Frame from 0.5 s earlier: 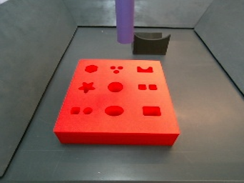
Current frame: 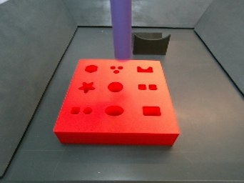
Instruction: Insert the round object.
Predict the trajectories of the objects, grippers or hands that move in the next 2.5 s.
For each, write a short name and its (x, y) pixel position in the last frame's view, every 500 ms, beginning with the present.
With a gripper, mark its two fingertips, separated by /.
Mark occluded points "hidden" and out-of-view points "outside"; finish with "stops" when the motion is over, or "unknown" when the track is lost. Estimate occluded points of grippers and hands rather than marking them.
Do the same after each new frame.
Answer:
purple cylinder peg: (122, 19) (116, 39) (117, 53) (118, 61) (116, 68) (114, 75)
robot gripper: outside (100, 31)/(125, 30) (105, 38)/(129, 37) (107, 47)/(130, 47) (105, 54)/(127, 55) (104, 62)/(124, 63)

